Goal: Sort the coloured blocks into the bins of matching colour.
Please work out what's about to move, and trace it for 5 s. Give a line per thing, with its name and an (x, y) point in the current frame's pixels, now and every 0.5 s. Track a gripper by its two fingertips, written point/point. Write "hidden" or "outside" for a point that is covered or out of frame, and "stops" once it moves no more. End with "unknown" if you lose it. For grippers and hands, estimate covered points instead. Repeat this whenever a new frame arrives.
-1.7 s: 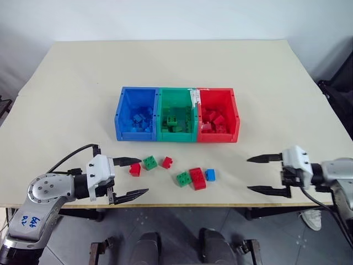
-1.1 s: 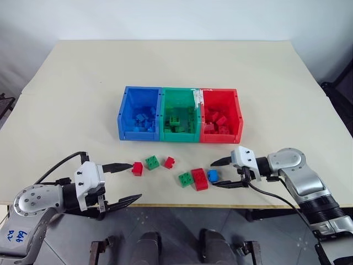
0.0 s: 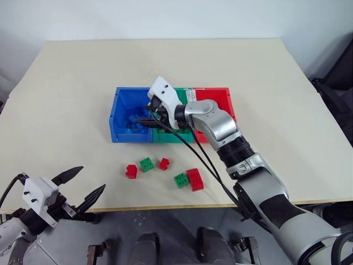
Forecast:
large red block: (195, 179) (194, 179) (194, 179) (196, 179) (197, 179) (201, 159) (220, 105) (218, 106) (217, 108) (215, 108) hidden
green square block: (181, 181) (180, 180) (180, 180) (183, 180) (184, 180) (184, 180) (183, 181) (183, 181) (184, 181) (179, 163) (172, 121)
left gripper: (84, 167)/(106, 184) (110, 161)/(126, 183) (142, 156)/(150, 182) (143, 158)/(149, 186) (140, 161)/(146, 189) (136, 156)/(144, 183) (115, 158)/(128, 180) (114, 165)/(127, 188) (112, 171)/(125, 196) (110, 167)/(126, 191) (105, 162)/(123, 184)
right gripper: (143, 108)/(137, 121) (175, 125)/(166, 148) (212, 153)/(207, 179) (209, 166)/(200, 188) (202, 171)/(190, 190) (208, 160)/(201, 168) (225, 114)/(216, 122) (203, 142)/(203, 158) (181, 169)/(190, 194) (177, 157)/(179, 173) (177, 109)/(169, 125)

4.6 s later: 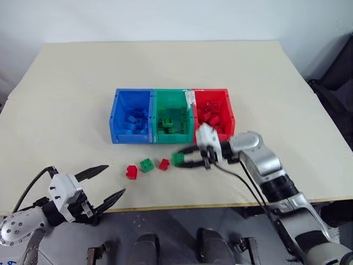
large red block: (214, 108) hidden (216, 108) (214, 107) (216, 108) (215, 108) (213, 107) (212, 107) (218, 108) (218, 108) (223, 108)
green square block: (178, 159) (170, 111) (172, 110) (170, 111) (171, 111) (171, 111) (169, 111) (168, 111) (174, 111) (174, 111) (179, 111)
small red block: (164, 165) (164, 165) (166, 165) (164, 165) (166, 163) (175, 148) (201, 115) (205, 108) (211, 109) (212, 109) (216, 109)
green square block: (147, 166) (147, 166) (149, 166) (147, 166) (148, 166) (148, 166) (146, 167) (146, 167) (150, 165) (151, 164) (167, 136)
red cube block: (131, 172) (131, 173) (133, 172) (131, 173) (132, 173) (132, 173) (131, 174) (130, 174) (136, 171) (138, 168) (140, 168)
left gripper: (109, 166)/(126, 189) (104, 161)/(122, 183) (126, 150)/(138, 175) (129, 154)/(139, 181) (123, 166)/(134, 194) (122, 163)/(135, 189) (117, 160)/(131, 184) (93, 167)/(108, 189) (122, 158)/(133, 178) (149, 157)/(156, 169) (163, 131)/(171, 142)
right gripper: (176, 153)/(177, 166) (178, 98)/(167, 115) (232, 131)/(223, 155) (206, 151)/(201, 176) (168, 152)/(161, 172) (176, 140)/(172, 153) (211, 101)/(198, 118) (220, 141)/(219, 167) (221, 157)/(222, 185) (218, 157)/(217, 187) (236, 146)/(225, 172)

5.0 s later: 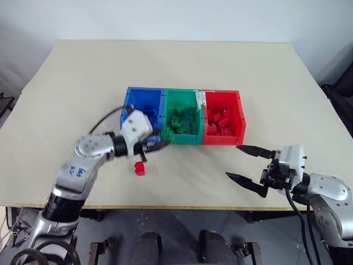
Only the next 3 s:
small blue block: hidden hidden (132, 120) (135, 119) (137, 118) (143, 118) hidden
large red block: (223, 108) (220, 107) (213, 107) (216, 107) (219, 107) (223, 108) (222, 108)
green square block: (179, 111) (175, 110) (170, 110) (173, 110) (175, 110) (180, 110) hidden
small red block: (216, 109) (213, 108) (207, 108) (210, 108) (212, 109) stops
green square block: (167, 136) (184, 116) (178, 119) (181, 119) (184, 119) (188, 119) (186, 121)
red cube block: (140, 168) (137, 169) (132, 172) (135, 168) (139, 164) (167, 139) (217, 116)
left gripper: (163, 131)/(171, 142) (184, 95)/(196, 109) (114, 121)/(134, 141) (126, 136)/(140, 153) (137, 151)/(145, 165) (170, 129)/(177, 143) (223, 94)/(232, 114)
right gripper: (236, 146)/(225, 172) (259, 134)/(239, 153) (227, 135)/(216, 161) (228, 147)/(220, 174) (229, 159)/(223, 187) (245, 158)/(233, 182) (272, 147)/(247, 164)

